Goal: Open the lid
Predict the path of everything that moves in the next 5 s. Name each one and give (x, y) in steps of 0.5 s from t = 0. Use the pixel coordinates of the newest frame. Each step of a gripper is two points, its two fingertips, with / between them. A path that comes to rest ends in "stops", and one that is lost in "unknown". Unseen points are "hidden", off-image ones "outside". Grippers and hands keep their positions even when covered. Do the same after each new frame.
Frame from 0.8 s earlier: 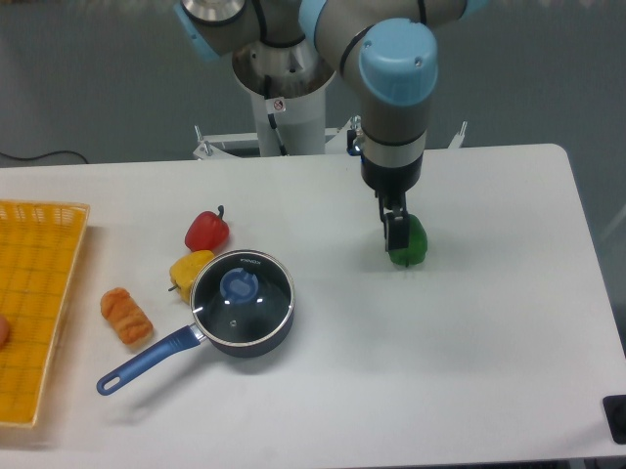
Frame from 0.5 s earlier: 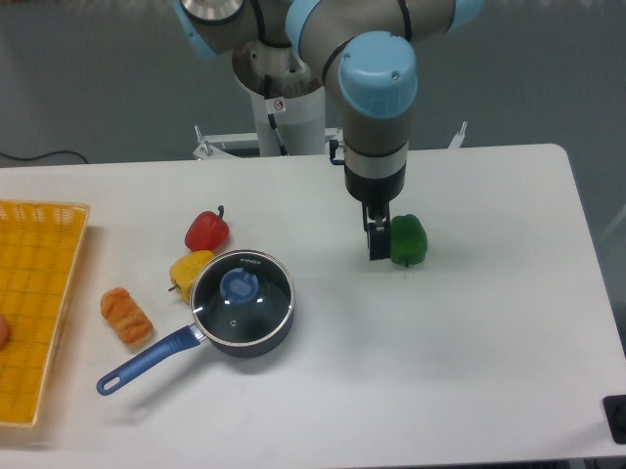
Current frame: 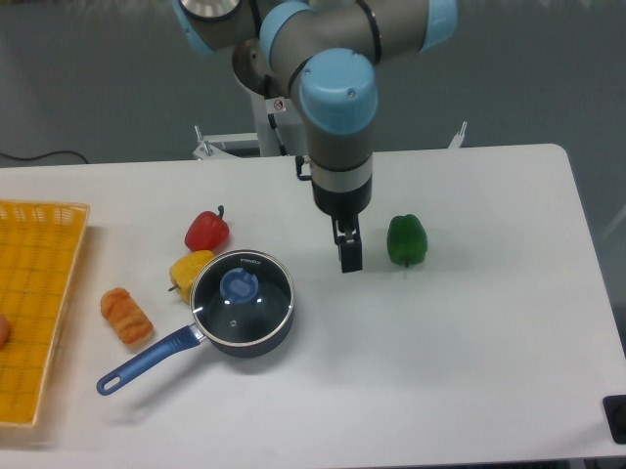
gripper: (351, 266)/(343, 216) (326, 276)/(309, 230) (303, 280)/(282, 236) (267, 295)/(227, 261) (269, 291)/(220, 269) (263, 308)/(215, 284) (261, 305)/(219, 275) (261, 302)/(220, 273) (258, 302)/(219, 274) (254, 299)/(224, 277) (253, 300)/(225, 279)

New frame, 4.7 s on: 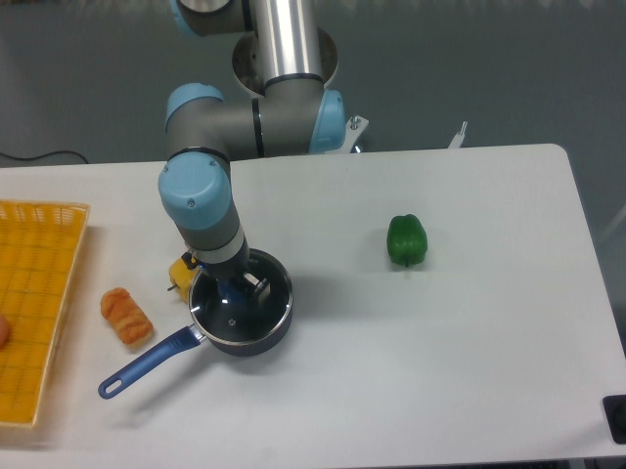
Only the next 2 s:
glass pot lid with blue knob: (241, 296) (246, 288) (251, 281) (262, 274) (276, 272)
gripper: (252, 298)/(224, 278) (253, 297)/(225, 276) (256, 290)/(232, 263) (272, 278)/(255, 248) (286, 277)/(273, 244)

